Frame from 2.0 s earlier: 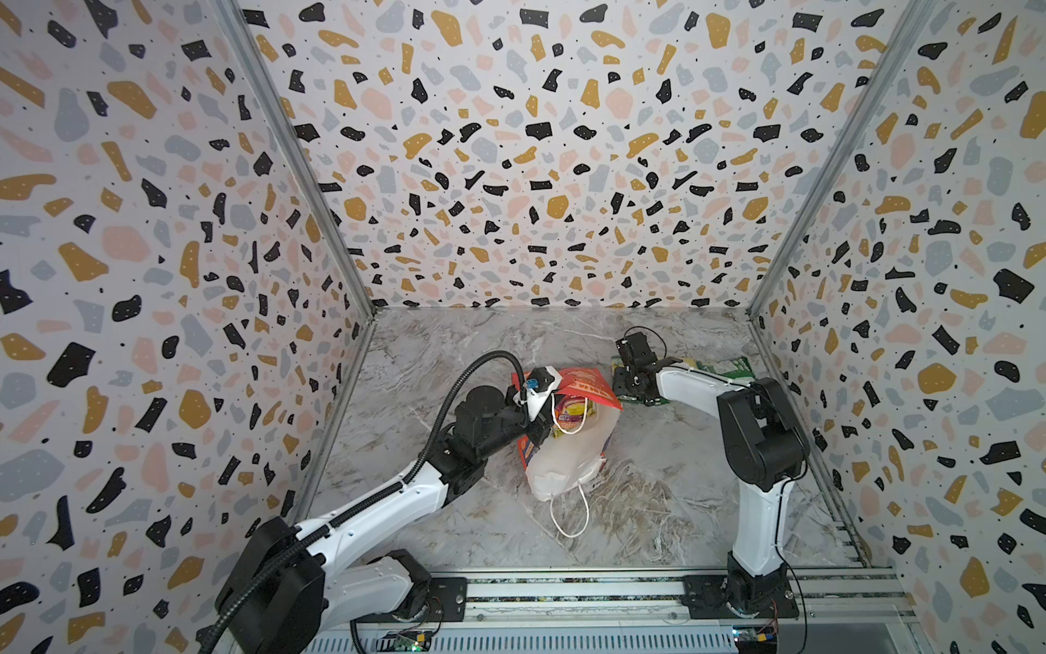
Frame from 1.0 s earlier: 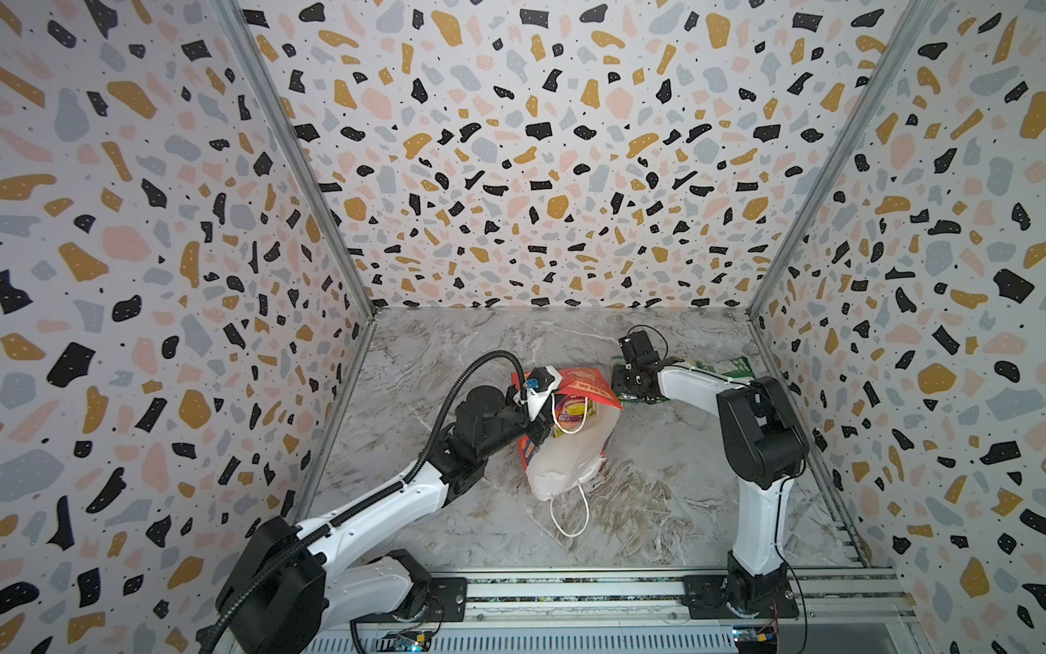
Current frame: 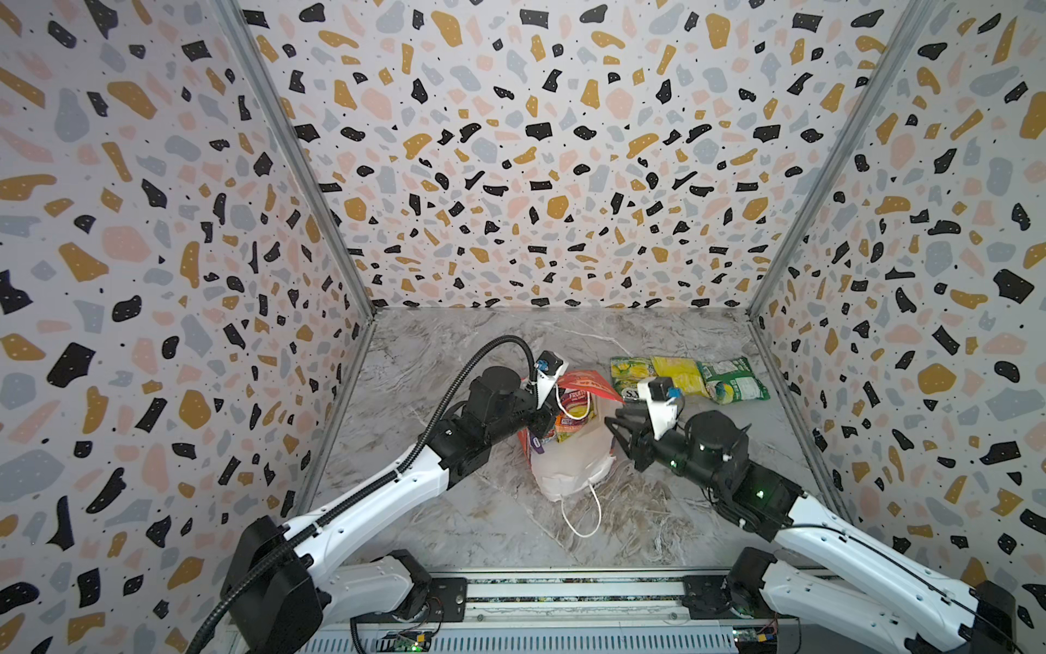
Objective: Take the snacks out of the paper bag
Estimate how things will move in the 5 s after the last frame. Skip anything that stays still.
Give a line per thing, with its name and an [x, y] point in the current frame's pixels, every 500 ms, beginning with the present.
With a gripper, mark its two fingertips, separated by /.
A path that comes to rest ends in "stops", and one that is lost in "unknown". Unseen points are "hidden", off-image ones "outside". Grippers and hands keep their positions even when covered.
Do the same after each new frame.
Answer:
right gripper: [605, 420]/[619, 410] [561, 473]/[573, 463] [552, 462]/[565, 453] [550, 451]/[565, 443] [549, 443]/[564, 434] [545, 443]/[560, 433] [540, 433]/[554, 423] [540, 426]/[551, 417] [541, 424]/[548, 418] [542, 429]/[547, 424] [543, 440]/[547, 435]

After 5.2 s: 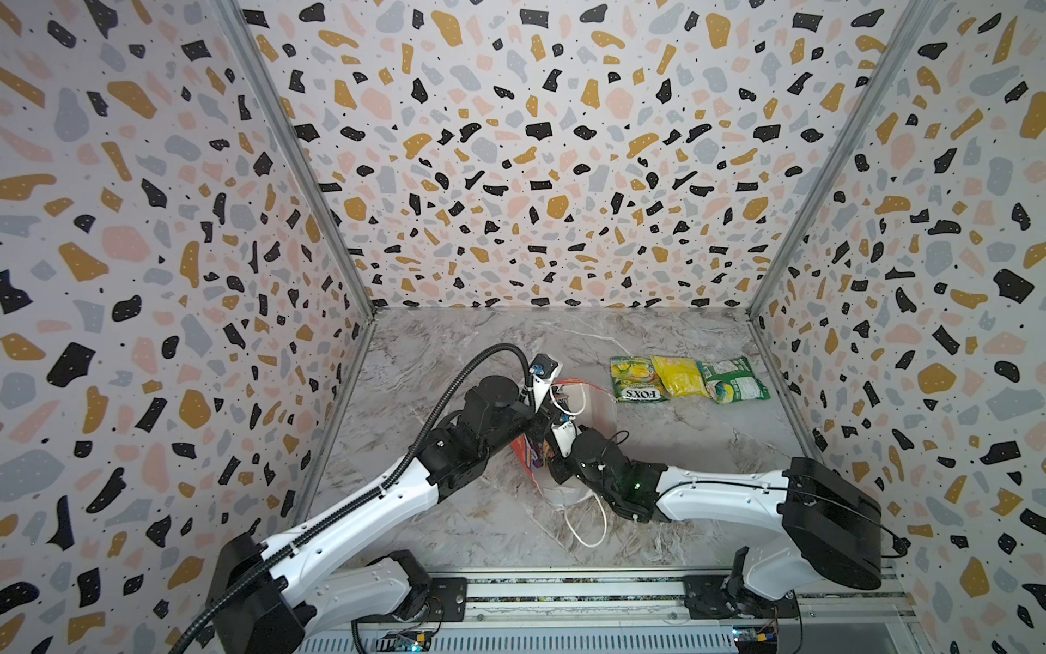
orange-pink candy packet: hidden [552, 448] [564, 438] [578, 432] [604, 416] [640, 369] [689, 383] [718, 412] [731, 415] [743, 418] [742, 424]
right gripper: [543, 445]/[547, 440] [551, 448]/[556, 443] [567, 441]/[572, 437] [583, 441]/[588, 437] [607, 426]/[612, 421] [639, 378]/[644, 373] [684, 385]/[690, 382] [705, 411]/[713, 408] [707, 418]/[716, 411] [709, 425]/[719, 415] [708, 440]/[721, 427]

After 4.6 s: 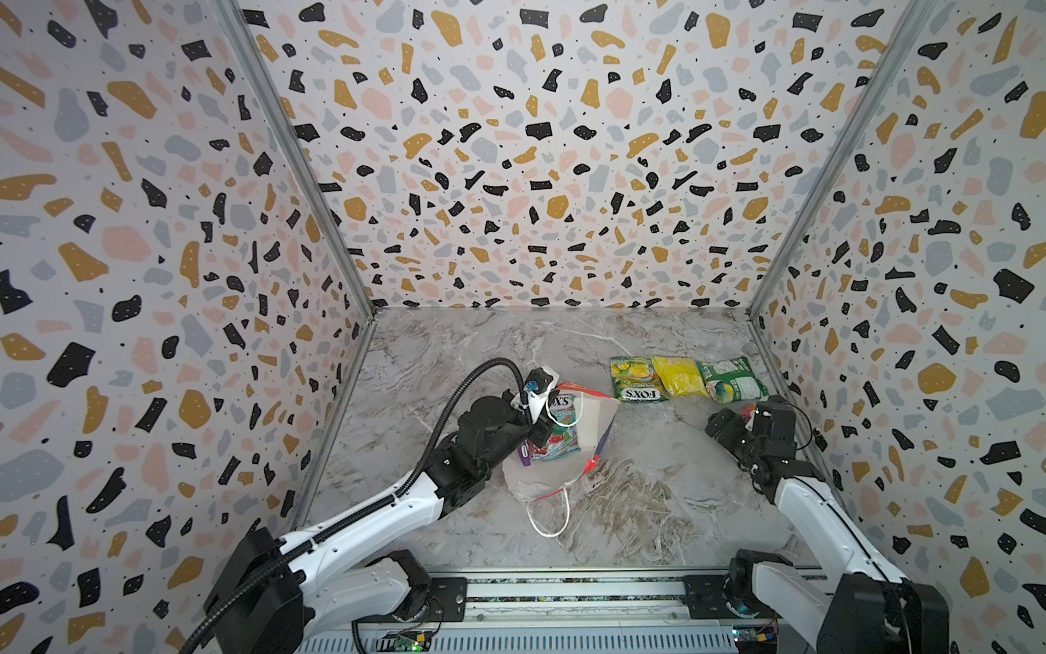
right gripper: [709, 427]/[719, 415] [708, 443]/[722, 430] [708, 440]/[724, 428] [709, 432]/[725, 420] [735, 434]/[753, 422] [734, 436]/[752, 425] [721, 425]/[739, 416] [679, 422]/[693, 414] [622, 446]/[631, 439] [605, 459]/[610, 447] [599, 442]/[604, 429]

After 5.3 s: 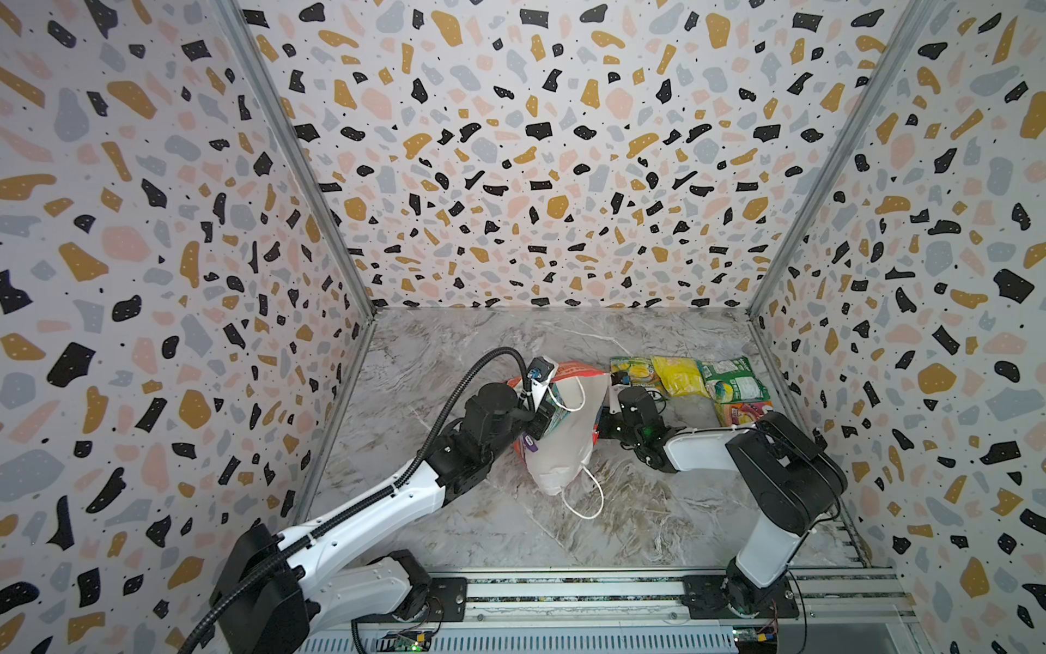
right gripper: [597, 428]/[601, 415] [615, 410]/[621, 399] [584, 438]/[596, 431] [551, 455]/[564, 447] [543, 458]/[556, 450] [531, 456]/[546, 446] [539, 447]/[553, 438] [536, 441]/[550, 431] [533, 439]/[547, 429] [531, 436]/[543, 426] [528, 436]/[538, 427]

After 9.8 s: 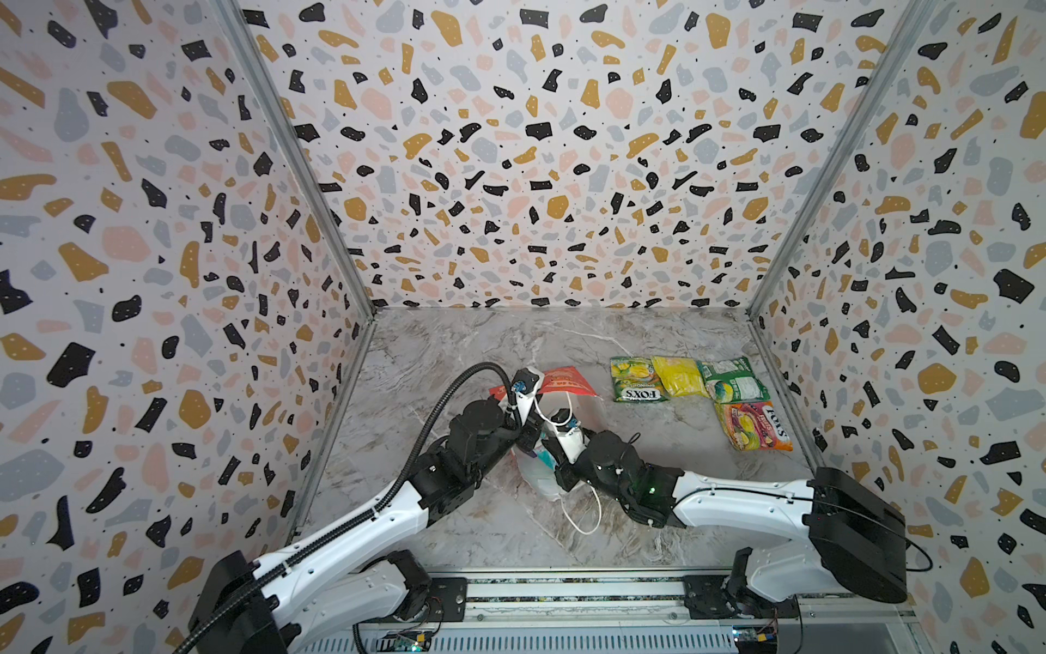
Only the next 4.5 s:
teal Fox's candy packet: [547, 448] [581, 435] [614, 423] [685, 381] [689, 418] [692, 428] stops
right gripper: [544, 443]/[549, 438] [583, 438]/[588, 433] [622, 433]/[626, 428] [682, 384]/[686, 379] [668, 414]/[674, 411] [665, 424]/[675, 421] [665, 418]/[678, 415] [677, 418]/[686, 408] [677, 424]/[685, 412] [677, 409]/[685, 396]

